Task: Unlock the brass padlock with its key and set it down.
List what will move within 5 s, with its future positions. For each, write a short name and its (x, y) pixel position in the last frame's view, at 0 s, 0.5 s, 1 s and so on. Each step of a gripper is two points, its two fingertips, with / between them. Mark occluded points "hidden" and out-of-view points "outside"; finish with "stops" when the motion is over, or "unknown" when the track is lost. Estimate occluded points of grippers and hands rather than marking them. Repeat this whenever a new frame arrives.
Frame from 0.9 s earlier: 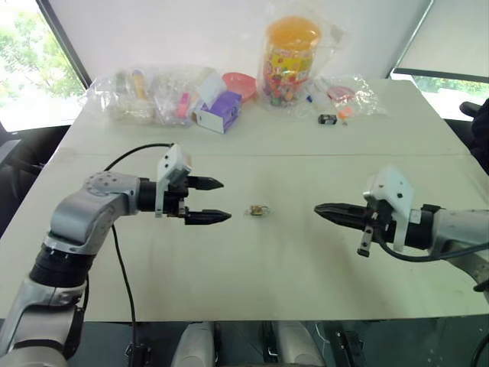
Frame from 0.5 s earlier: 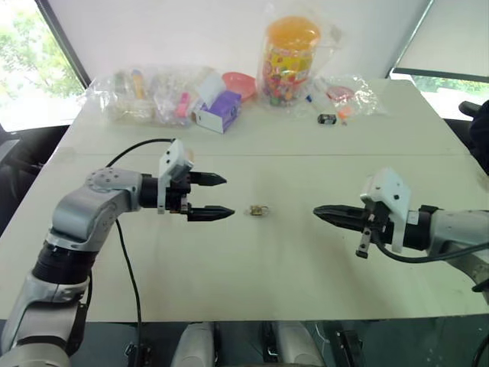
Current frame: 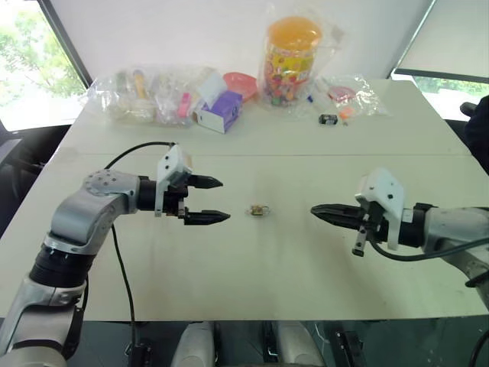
brass padlock: (259, 210) (258, 210) (259, 210) (256, 209) (263, 190) (261, 194) (263, 192) (271, 180) (269, 185) (262, 191) (261, 193)
small metal key: (248, 212) (247, 212) (248, 212) (245, 210) (250, 190) (248, 194) (249, 192) (257, 180) (255, 185) (248, 191) hidden
left gripper: (223, 184)/(231, 216) (222, 190)/(229, 222) (215, 194)/(223, 226) (213, 196)/(222, 228) (232, 184)/(241, 211) (245, 182)/(252, 203) (251, 191)/(252, 193) (258, 179)/(258, 181) (256, 184)/(257, 186) (252, 185)/(258, 197) (259, 185)/(268, 198)
right gripper: (311, 209)/(310, 211) (289, 193)/(282, 216) (264, 196)/(259, 223) (254, 201)/(251, 216) (259, 182)/(259, 196) (257, 185)/(258, 199) (258, 183)/(260, 198) (266, 172)/(267, 187) (264, 177)/(265, 192) (256, 184)/(258, 199) (254, 186)/(258, 202)

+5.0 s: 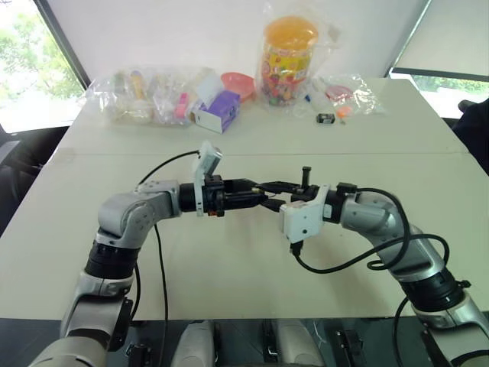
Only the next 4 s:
brass padlock: (261, 193) (258, 196) (257, 192) (256, 190) (257, 193) (258, 196) (259, 198) (258, 201) (269, 219)
left gripper: (259, 185)/(268, 198) (257, 192)/(261, 198) (255, 188)/(259, 195) (254, 187)/(259, 193) (255, 188)/(260, 195) (256, 190)/(260, 198) (256, 191)/(261, 198) (254, 191)/(259, 198) (268, 211)/(272, 217)
right gripper: (254, 186)/(258, 202) (251, 187)/(253, 203) (259, 189)/(259, 198) (264, 192)/(264, 194) (264, 189)/(263, 192) (263, 186)/(262, 189) (262, 188)/(261, 190) (270, 195)/(270, 198) (298, 198)/(298, 200)

